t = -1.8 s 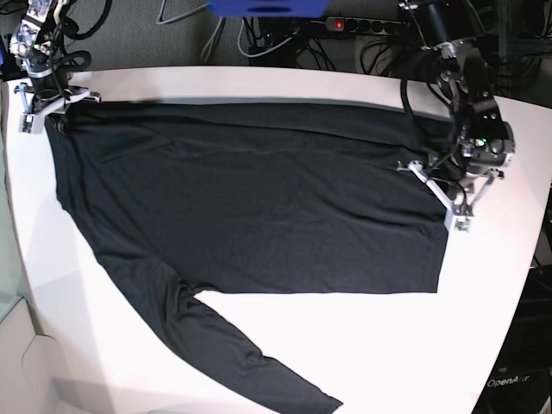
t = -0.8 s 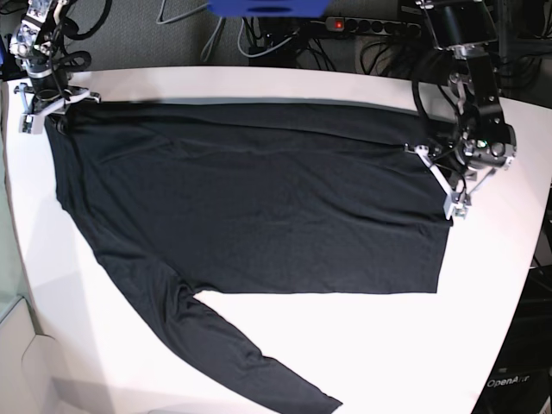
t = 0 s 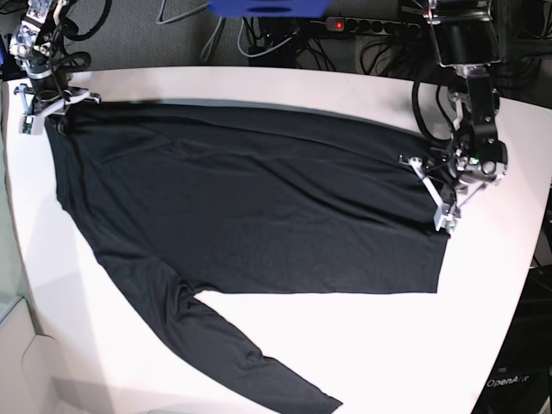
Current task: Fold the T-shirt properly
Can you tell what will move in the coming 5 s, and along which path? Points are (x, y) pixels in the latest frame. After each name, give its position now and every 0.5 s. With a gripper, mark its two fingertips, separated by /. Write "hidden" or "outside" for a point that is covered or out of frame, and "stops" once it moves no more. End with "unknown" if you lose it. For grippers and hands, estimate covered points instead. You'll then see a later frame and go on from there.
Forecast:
dark long-sleeved T-shirt: (244, 218) (242, 220) (243, 219) (245, 217) (248, 211) (256, 204) (264, 198) stops
robot's left gripper: (434, 180)/(433, 180) (438, 225)/(436, 225) (442, 168)/(441, 168) (444, 152)/(443, 152) (451, 115)/(449, 115) (452, 111)/(450, 111) (464, 97)/(463, 96) (471, 137)/(470, 136) (496, 201)/(495, 201) (503, 224)/(502, 224) (499, 217)/(475, 222)
robot's right gripper: (52, 134)/(51, 134) (52, 134)/(51, 134) (52, 134)/(51, 134) (47, 132)/(46, 132) (45, 131)/(43, 130) (45, 131)/(43, 130) (34, 142)/(33, 142) (31, 164)/(30, 164) (79, 225)/(71, 226) (98, 269)/(80, 270) (100, 269)/(82, 270)

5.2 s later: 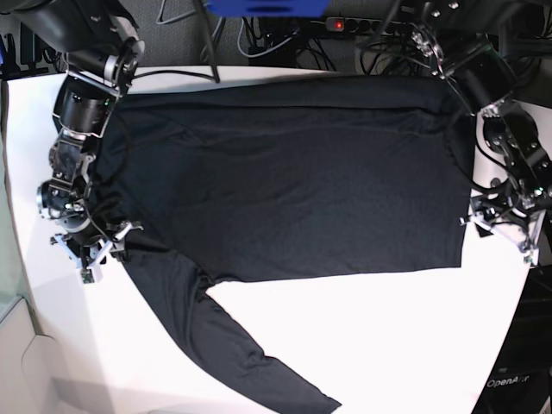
robot's left gripper: (501, 223)/(478, 229) (497, 216)/(476, 224) (498, 224)/(476, 232) (501, 251)/(480, 260) (478, 263)/(450, 277) (453, 270)/(426, 284) (464, 265)/(438, 280) (456, 272)/(456, 272) (466, 267)/(447, 278) (464, 264)/(440, 277) (452, 266)/(450, 267)
robot's right gripper: (109, 268)/(91, 269) (118, 261)/(100, 261) (107, 260)/(105, 260) stops

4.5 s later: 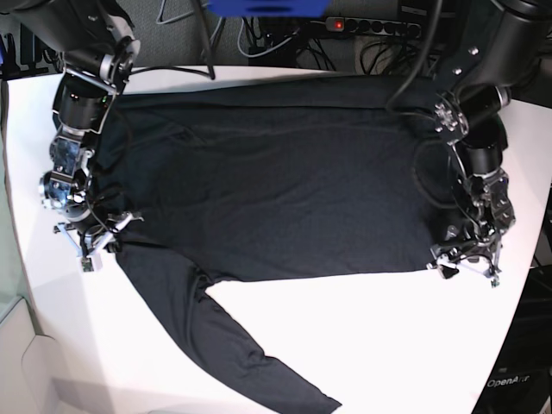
dark long-sleeved T-shirt: (264, 198) (264, 198) (263, 197) (261, 187) (254, 176) (246, 166) (242, 159) (242, 156) stops
robot's left gripper: (464, 264)/(440, 277) (452, 266)/(450, 267) (465, 265)/(464, 265) (479, 255)/(478, 256) (480, 227)/(479, 227) (472, 185)/(471, 186) (488, 172)/(487, 172) (489, 161)/(488, 162) (478, 142)/(478, 142) (481, 150)/(480, 151) (486, 143)/(485, 143)
robot's right gripper: (108, 259)/(106, 259) (108, 259)/(106, 259) (95, 270)/(93, 270) (81, 256)/(79, 256) (61, 231)/(59, 231) (48, 194)/(46, 194) (38, 162)/(36, 162) (54, 140)/(53, 140) (55, 129)/(53, 129) (55, 121)/(53, 121) (55, 123)/(53, 123)

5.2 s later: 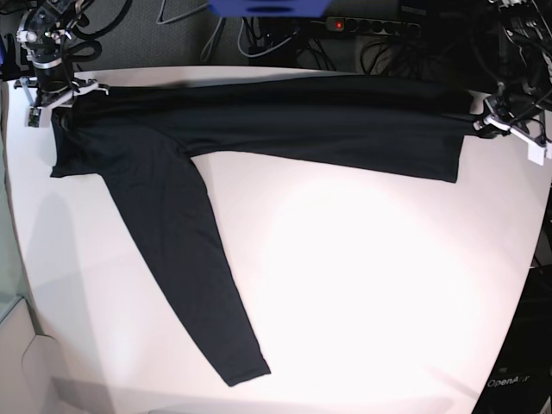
robot's left gripper: (486, 139)/(485, 139) (469, 133)/(468, 134) (464, 137)/(453, 141) (467, 140)/(446, 148) (500, 150)/(485, 163) (431, 187)/(413, 197) (431, 185)/(411, 195) (440, 185)/(422, 195) stops
robot's right gripper: (55, 128)/(53, 128) (55, 127)/(54, 127) (62, 128)/(46, 125) (36, 130)/(20, 124) (34, 138)/(19, 132) (64, 184)/(46, 181) (88, 214)/(70, 212) (107, 223)/(89, 223) (134, 256)/(116, 257) (163, 297)/(146, 298) (175, 308)/(159, 308)

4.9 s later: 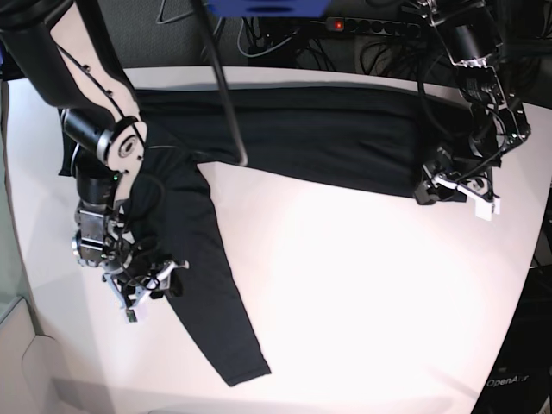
dark long-sleeved T-shirt: (247, 160) (247, 160) (247, 160) (247, 160) (247, 160) (249, 160) (253, 158) (260, 153) (268, 147) (273, 143) (274, 142)
robot's left gripper: (440, 184)/(422, 195) (440, 184)/(422, 195) (440, 184)/(422, 195) (440, 184)/(422, 195) (440, 184)/(422, 194) (437, 184)/(422, 196) (437, 186)/(421, 198) (461, 184)/(446, 198) (471, 152)/(455, 165) stops
robot's right gripper: (177, 303)/(161, 304) (168, 304)/(152, 304) (168, 297)/(152, 298) (174, 289)/(161, 289) (170, 285)/(169, 285) (164, 275)/(163, 275) (176, 267)/(175, 268) (203, 227)/(201, 228) (277, 197)/(275, 198) (322, 137)/(321, 139) (322, 126)/(321, 128)

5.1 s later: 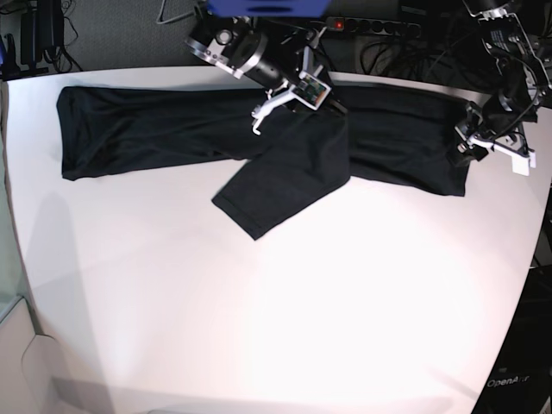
robot's left gripper: (473, 154)/(457, 167) (473, 156)/(457, 169) (386, 290)/(361, 290) (238, 233)/(212, 218) (249, 214)/(225, 196) (235, 211)/(234, 210) (278, 240)/(276, 240) (385, 201)/(384, 200) (454, 169)/(453, 169) (479, 156)/(478, 156) (468, 158)/(467, 158)
robot's right gripper: (322, 125)/(321, 127) (318, 115)/(309, 127) (195, 175)/(182, 183) (84, 204)/(70, 206) (45, 214)/(32, 213) (45, 214)/(32, 214) (45, 215)/(32, 214) (54, 212)/(40, 212) (56, 212)/(43, 212) (57, 207)/(44, 208) (57, 206)/(44, 206)

